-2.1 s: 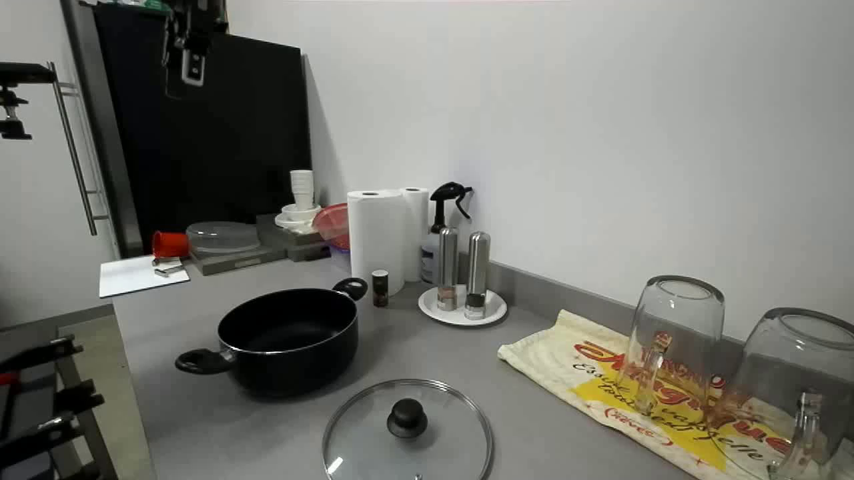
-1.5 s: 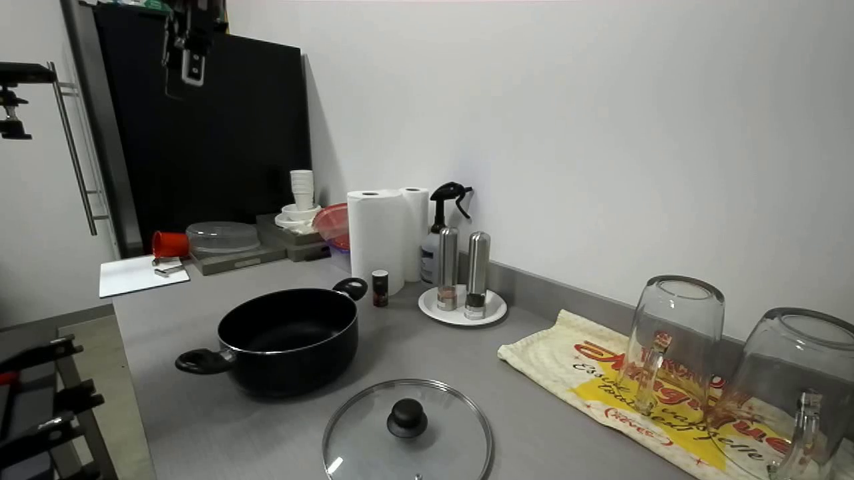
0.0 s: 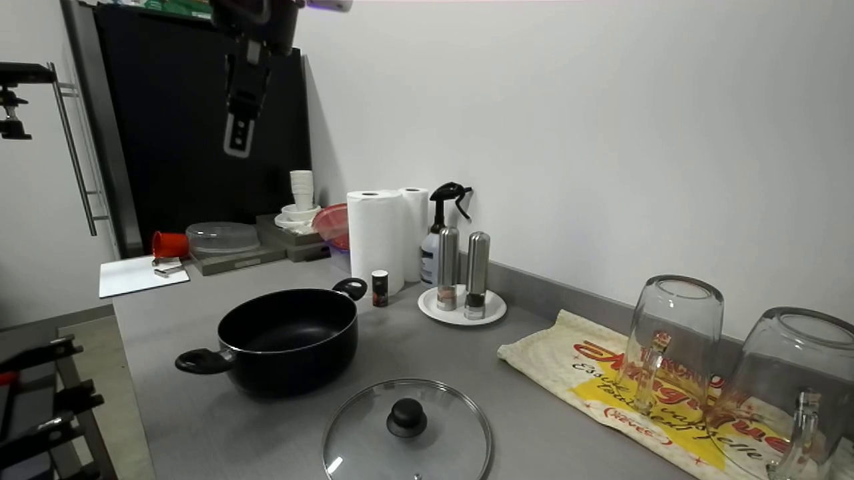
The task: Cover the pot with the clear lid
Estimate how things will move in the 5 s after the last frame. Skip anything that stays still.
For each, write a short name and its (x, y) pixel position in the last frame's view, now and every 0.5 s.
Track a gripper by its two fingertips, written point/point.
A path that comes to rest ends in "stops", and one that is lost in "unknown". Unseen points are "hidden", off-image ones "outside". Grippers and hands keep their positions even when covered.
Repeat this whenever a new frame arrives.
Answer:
gripper: (238, 157)/(236, 152) (297, 264)/(291, 241) (338, 333)/(337, 304) (363, 356)/(364, 326) (403, 328)/(402, 300) (409, 352)/(410, 319) (404, 377)/(407, 341) (387, 416)/(395, 375) (406, 424)/(413, 382) (416, 412)/(421, 371) (412, 419)/(417, 379)

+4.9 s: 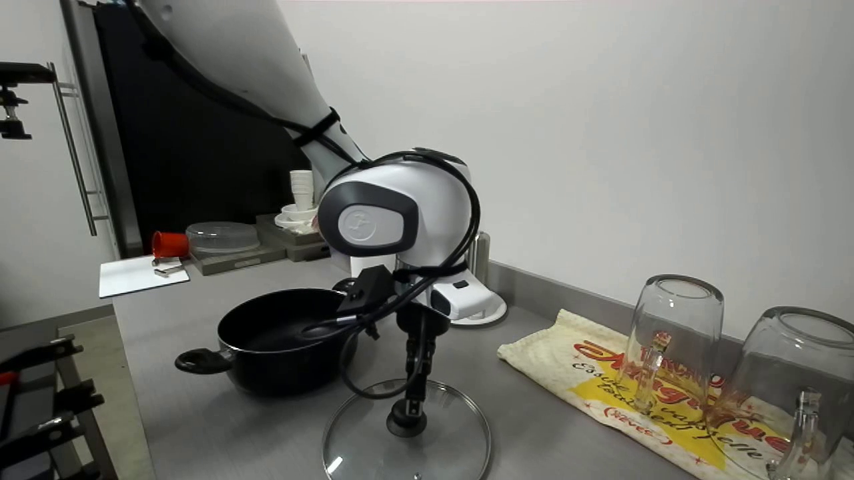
clear glass lid with black knob: (407, 437) (407, 437) (407, 437) (408, 435) (408, 433) (423, 413) (394, 354) (324, 285) (278, 231) (270, 212) (271, 228)
gripper: (414, 416)/(418, 376) (407, 427)/(413, 385) (400, 433)/(406, 396) (401, 427)/(404, 404) (401, 426)/(404, 404) (416, 399)/(418, 378) (398, 340)/(400, 323) (322, 260)/(327, 250) (280, 206)/(283, 200) (275, 191)/(273, 187) (278, 210)/(274, 205)

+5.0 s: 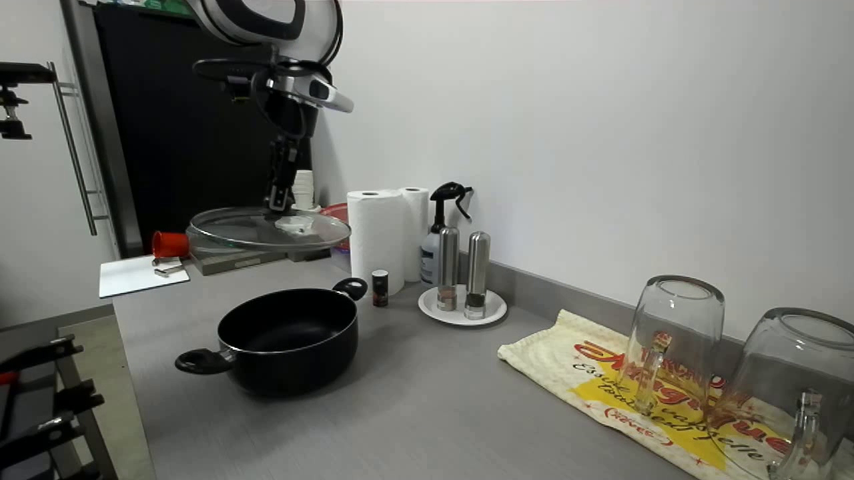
clear glass lid with black knob: (271, 228) (271, 247) (290, 261) (287, 273) (282, 284) (285, 293) (288, 301) (287, 309) (286, 313) stops
gripper: (278, 210)/(274, 205) (279, 229)/(275, 223) (295, 244)/(292, 237) (293, 256)/(291, 248) (284, 267)/(283, 260) (283, 283)/(282, 274) (295, 282)/(294, 273) (291, 292)/(292, 283) (287, 298)/(288, 288) stops

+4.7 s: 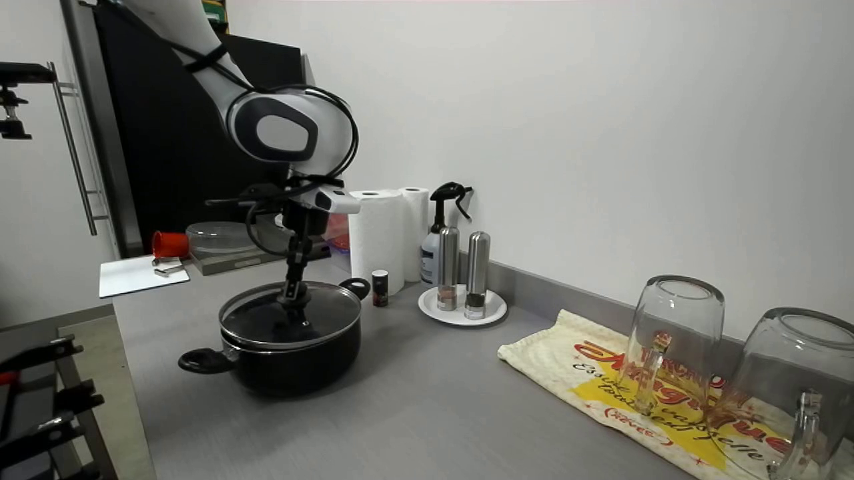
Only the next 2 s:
gripper: (290, 299)/(292, 289) (291, 305)/(294, 294) (292, 304)/(295, 294) (289, 304)/(293, 289) (275, 280)/(283, 261)

